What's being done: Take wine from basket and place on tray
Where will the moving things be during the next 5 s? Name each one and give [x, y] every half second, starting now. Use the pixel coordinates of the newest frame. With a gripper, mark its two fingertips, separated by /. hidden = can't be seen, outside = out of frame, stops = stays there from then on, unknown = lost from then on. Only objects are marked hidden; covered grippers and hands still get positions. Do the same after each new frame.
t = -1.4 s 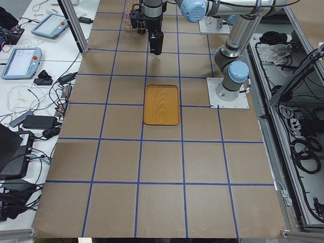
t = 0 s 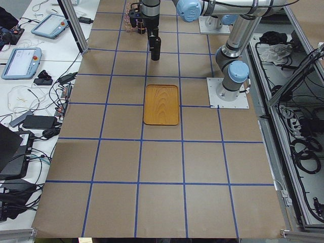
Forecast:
dark wine bottle: [155, 47] [155, 47] [155, 47] [155, 47] [156, 47] [157, 48] [163, 62] [165, 79] [165, 93] [163, 93] [162, 94]
left gripper: [151, 51]/[151, 48] [153, 42]/[152, 39] [154, 33]/[153, 29] [155, 32]/[154, 29] [156, 33]/[155, 31] [157, 35]/[156, 33] [163, 49]/[162, 47] [165, 66]/[164, 64] [165, 81]/[165, 78] [163, 82]/[163, 79] [160, 80]/[160, 77]

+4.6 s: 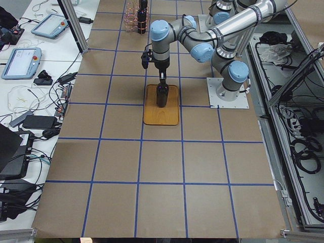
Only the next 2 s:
left gripper: [163, 82]/[163, 79] [160, 79]/[160, 76] [157, 69]/[157, 65] [154, 44]/[155, 41] [152, 28]/[153, 25]

